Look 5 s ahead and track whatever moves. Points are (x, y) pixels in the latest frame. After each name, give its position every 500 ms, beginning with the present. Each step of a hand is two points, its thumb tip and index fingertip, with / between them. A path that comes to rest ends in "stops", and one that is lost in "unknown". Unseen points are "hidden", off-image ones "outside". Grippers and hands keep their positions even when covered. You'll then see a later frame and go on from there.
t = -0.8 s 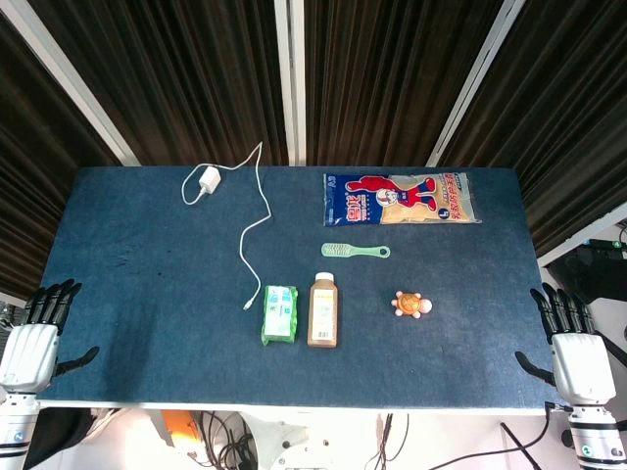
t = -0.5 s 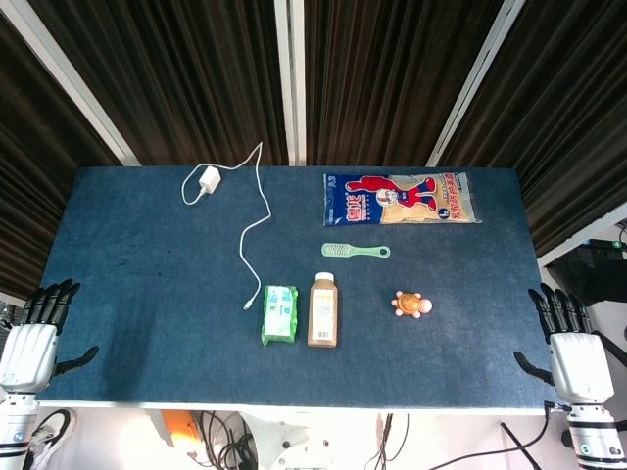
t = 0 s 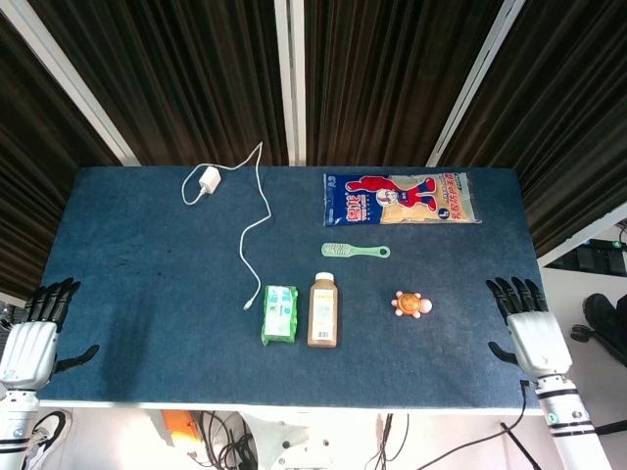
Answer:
right robot hand: (490, 343)/(487, 281) (447, 326)/(441, 282) (413, 313)/(404, 285) (410, 310)/(401, 290) (410, 310)/(400, 291) (411, 313)/(403, 293) (409, 312)/(400, 293) (405, 309)/(399, 293) (413, 314)/(404, 288) (416, 318)/(406, 290) (411, 316)/(403, 295)

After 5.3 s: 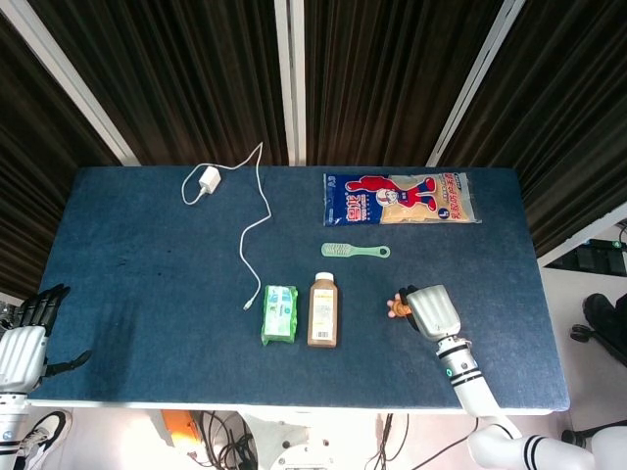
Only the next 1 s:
right robot hand: (407, 313)/(401, 295) (420, 318)/(410, 283) (478, 332)/(485, 272)

